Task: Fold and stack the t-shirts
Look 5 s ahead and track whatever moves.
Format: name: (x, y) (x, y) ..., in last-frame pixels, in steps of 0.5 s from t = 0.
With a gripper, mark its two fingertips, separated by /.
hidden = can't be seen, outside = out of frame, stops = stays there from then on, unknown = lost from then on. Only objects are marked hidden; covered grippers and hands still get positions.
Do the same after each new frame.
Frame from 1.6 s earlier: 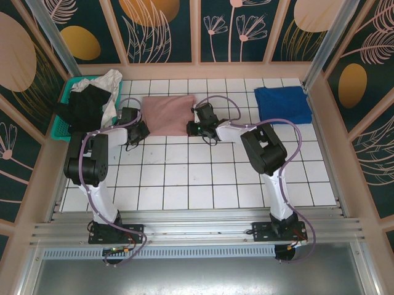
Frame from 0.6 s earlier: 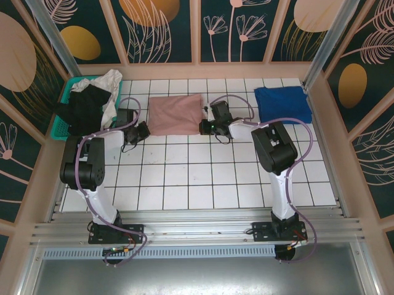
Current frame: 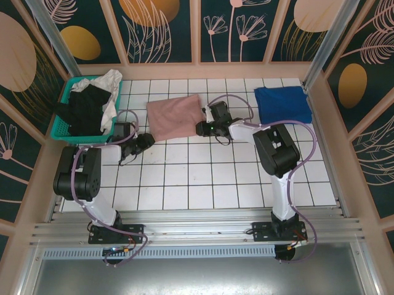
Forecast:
pink t-shirt: (175, 119) (177, 120) (179, 122) (180, 124) (182, 124) (189, 126) (203, 133) (219, 133) (222, 133) (224, 133) (228, 133)
robot's left gripper: (148, 140)/(154, 136) (153, 135)/(154, 135) (154, 133)/(154, 133) (152, 143)/(160, 139) (151, 105)/(160, 101) (159, 124)/(167, 122) (183, 144)/(192, 141) (164, 120)/(175, 116) (160, 124)/(171, 119) (157, 127)/(169, 123) (161, 125)/(172, 122)
robot's right gripper: (197, 127)/(202, 126) (200, 130)/(200, 130) (206, 128)/(206, 128) (208, 133)/(212, 132) (189, 113)/(196, 111) (202, 108)/(210, 107) (211, 119)/(220, 119) (230, 126)/(239, 126) (190, 130)/(204, 125) (198, 137)/(207, 133) (211, 136)/(211, 135)

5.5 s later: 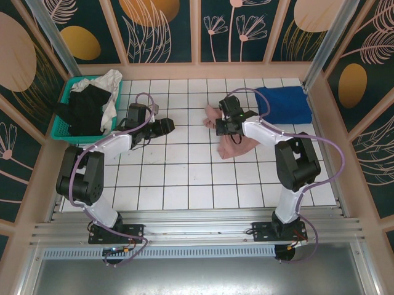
pink t-shirt: (235, 130) (232, 133) (231, 135) (229, 136) (229, 136) (228, 136) (227, 134) (226, 134) (223, 132) (224, 98) (274, 99)
robot's left gripper: (165, 124)/(175, 121) (185, 124)/(196, 116) (201, 132)/(203, 119) (208, 136)/(207, 121) (214, 126)/(215, 113) (209, 126)/(210, 124) (208, 122)/(209, 121) (208, 122)/(209, 121) (201, 115)/(208, 108) (164, 87)/(174, 76) (159, 94)/(171, 84)
robot's right gripper: (222, 126)/(222, 125) (218, 129)/(218, 129) (217, 132)/(217, 132) (215, 132)/(215, 132) (214, 135)/(214, 135) (207, 140)/(216, 136) (206, 143)/(219, 137) (207, 145)/(217, 139) (212, 134)/(213, 133) (233, 83)/(234, 82) (285, 87)/(286, 87)

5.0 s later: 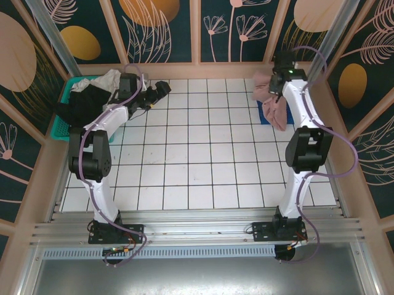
pink t-shirt: (274, 99) (299, 100) (321, 93) (311, 92) (298, 92) (292, 98) (280, 99) (258, 104) (251, 105) stops
blue folded t-shirt: (283, 105) (283, 105) (283, 105) (283, 105) (283, 105) (281, 105) (273, 106) (254, 112) (249, 114) stops
robot's left gripper: (159, 94)/(171, 84) (163, 100)/(174, 90) (165, 101)/(176, 92) (166, 103)/(177, 94) (167, 107)/(177, 98) (167, 113)/(177, 103) (167, 115)/(177, 106) (192, 107)/(204, 101) (203, 109)/(217, 111) (217, 92)/(230, 104) (229, 97)/(241, 111)
robot's right gripper: (284, 86)/(285, 87) (316, 92)/(317, 93) (337, 78)/(338, 79) (326, 75)/(327, 76) (308, 80)/(309, 81) (290, 85)/(291, 85) (274, 92)/(275, 92) (248, 102)/(249, 101) (245, 109)/(254, 106) (244, 123)/(256, 120) (248, 123)/(258, 121)

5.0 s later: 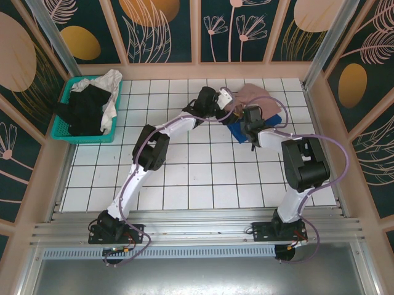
pink t-shirt: (253, 104) (254, 104) (256, 103) (255, 104) (250, 108) (239, 112) (233, 112) (228, 112) stops
blue folded t-shirt: (249, 114) (249, 114) (247, 116) (247, 116) (243, 119) (235, 122) (231, 122) (227, 121) stops
robot's left gripper: (229, 97)/(241, 110) (234, 93)/(244, 108) (237, 98)/(242, 107) (237, 87)/(238, 88) (219, 100)/(221, 104) (217, 93)/(219, 96) (195, 82)/(209, 95) (184, 84)/(201, 93) (195, 105)/(211, 109) (208, 120)/(221, 120) (211, 123)/(222, 122)
robot's right gripper: (248, 123)/(258, 121) (253, 122)/(253, 121) (255, 114)/(255, 113) (255, 117)/(256, 116) (248, 125)/(249, 124) (237, 123)/(237, 123) (220, 141)/(224, 138) (245, 114)/(257, 112) (248, 117)/(258, 119) (249, 114)/(252, 115) (249, 112)/(249, 112)

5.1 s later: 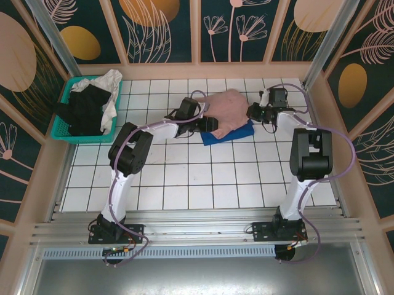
pink t-shirt: (225, 112) (226, 114) (228, 117) (230, 119) (252, 113) (274, 107) (287, 103) (286, 102) (287, 102) (290, 101) (291, 101)
blue folded t-shirt: (225, 121) (227, 124) (226, 125) (225, 127) (247, 120) (268, 114) (281, 110) (280, 109) (282, 108) (286, 108) (288, 108)
robot's left gripper: (213, 122)/(221, 121) (211, 119)/(213, 118) (199, 119)/(205, 118) (182, 110)/(194, 109) (173, 116)/(186, 115) (171, 115)/(184, 114) (170, 115)/(183, 114) (170, 114)/(183, 114) (169, 114)/(183, 114) (170, 114)/(183, 114) (164, 110)/(181, 110)
robot's right gripper: (249, 110)/(249, 110) (251, 108)/(252, 108) (249, 132)/(255, 134) (222, 113)/(234, 113) (213, 129)/(226, 126) (264, 117)/(275, 114) (264, 105)/(274, 100) (258, 97)/(277, 99) (260, 111)/(271, 110) (269, 114)/(278, 110) (271, 116)/(287, 109)

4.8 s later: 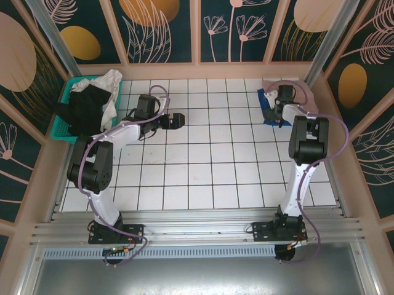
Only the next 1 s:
robot's left gripper: (168, 115)/(184, 115) (141, 106)/(161, 103) (106, 131)/(127, 125)
robot's right gripper: (271, 114)/(282, 107) (268, 107)/(290, 104) (268, 134)/(290, 137)

